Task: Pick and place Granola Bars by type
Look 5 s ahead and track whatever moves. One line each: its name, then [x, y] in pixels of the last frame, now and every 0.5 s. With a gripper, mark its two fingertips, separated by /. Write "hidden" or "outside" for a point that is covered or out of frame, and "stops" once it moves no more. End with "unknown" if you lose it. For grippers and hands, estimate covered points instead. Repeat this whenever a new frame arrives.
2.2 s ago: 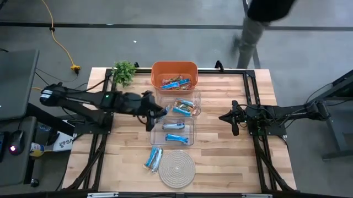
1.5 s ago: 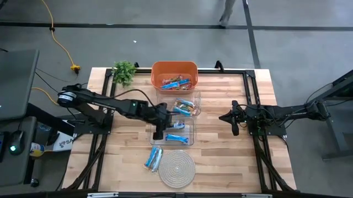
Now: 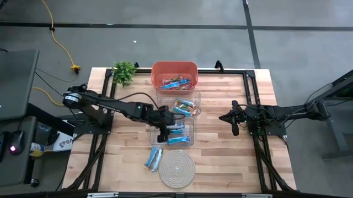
blue granola bar: [151, 157] [151, 157] [151, 157] [151, 157] [151, 157] [151, 157] [152, 157] [153, 157] [152, 157] [148, 156] [142, 152]
robot's left gripper: [174, 123]/[174, 131] [160, 110]/[162, 116] [133, 119]/[137, 122] [140, 145]/[143, 147] [146, 158]/[149, 160] [149, 161]/[153, 164] [151, 156]/[154, 160] [150, 158]/[154, 161] [150, 162]/[152, 164] [141, 161]/[142, 162] [145, 152]/[146, 154]

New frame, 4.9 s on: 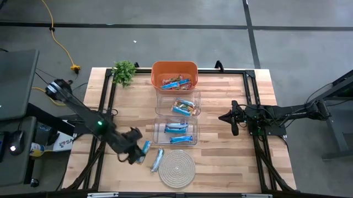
blue granola bar: [143, 152] [138, 147] [147, 126] [170, 97] [175, 97] [174, 99] [173, 102] stops
robot's left gripper: [144, 153]/[144, 155] [134, 155]/[132, 157] [149, 124]/[148, 126] [176, 96]/[176, 97] [176, 98]/[176, 99] [170, 98]/[169, 99] [171, 101]/[170, 102] [169, 102]/[169, 104] [171, 97]/[169, 104] [177, 81]/[178, 88] [144, 76]/[148, 82]

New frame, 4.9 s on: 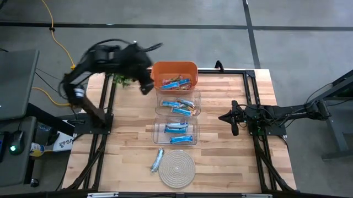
blue and silver granola bar: [157, 160] [157, 160] [157, 160] [157, 160] [157, 160] [157, 160] [157, 160] [157, 160] [157, 160] [158, 161] [160, 168]
robot's left gripper: [150, 75]/[153, 81] [131, 99]/[135, 103] [135, 128]/[140, 132] [143, 149]/[148, 152] [147, 156]/[151, 160] [148, 156]/[154, 162] [152, 158]/[158, 164] [154, 162]/[160, 168] [153, 163]/[157, 167] [154, 165]/[156, 168] [156, 171]/[157, 174]

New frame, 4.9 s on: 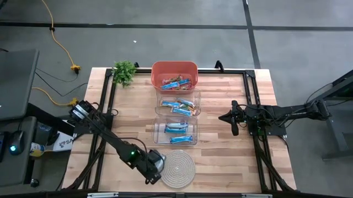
blue and silver granola bar: [159, 165] [165, 178] [167, 159] hidden hidden hidden hidden hidden hidden hidden [171, 111]
robot's left gripper: [154, 170]/[156, 173] [160, 182]/[160, 185] [164, 165]/[162, 170] [168, 109]/[168, 114] [168, 79]/[168, 84] [173, 80]/[172, 83] [177, 91]/[176, 94] [175, 98]/[174, 102] [174, 101]/[172, 108] [169, 94]/[167, 101] [176, 83]/[177, 91]

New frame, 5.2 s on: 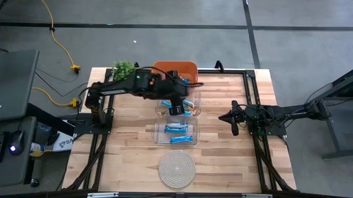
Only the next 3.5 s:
robot's left gripper: [183, 88]/[184, 96] [170, 94]/[170, 94] [155, 100]/[155, 100] [138, 107]/[138, 107] [131, 113]/[131, 113] [134, 120]/[134, 120] [138, 125]/[138, 125] [139, 123]/[139, 123]

